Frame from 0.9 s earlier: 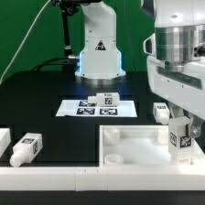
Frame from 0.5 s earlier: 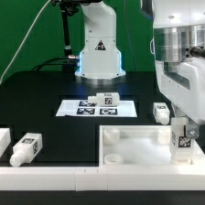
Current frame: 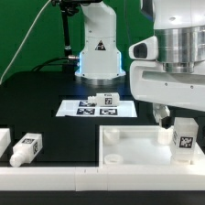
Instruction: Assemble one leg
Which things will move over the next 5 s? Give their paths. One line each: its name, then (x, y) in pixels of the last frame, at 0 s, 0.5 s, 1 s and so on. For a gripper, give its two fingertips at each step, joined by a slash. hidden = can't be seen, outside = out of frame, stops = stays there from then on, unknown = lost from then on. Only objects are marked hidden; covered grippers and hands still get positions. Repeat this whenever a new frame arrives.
gripper: (170, 128)/(203, 136) (169, 132)/outside (178, 132)/(197, 134) (183, 131)/(193, 136) (187, 130)/(192, 136) (166, 131)/(197, 138) (166, 133)/outside (175, 134)/(192, 136) (179, 133)/(188, 138) (183, 132)/(189, 140) (171, 131)/(202, 142)

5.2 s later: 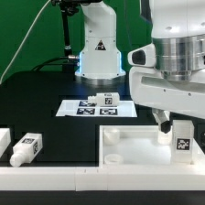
gripper: (169, 132)/(203, 141) (168, 135)/(202, 138) (176, 135)/(192, 138) (178, 134)/(187, 140) (185, 133)/(187, 141) (176, 133)/outside (168, 135)/outside (170, 136)/outside (178, 136)/(195, 140) (182, 135)/(190, 141) (185, 135)/(187, 142)

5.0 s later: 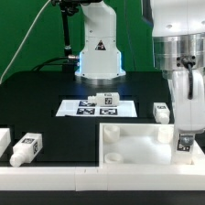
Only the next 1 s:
white table leg with tags: (183, 143) (180, 143) (178, 143)
gripper: (185, 135)/(187, 142) (185, 136)/(182, 142) (189, 116)/(187, 128)

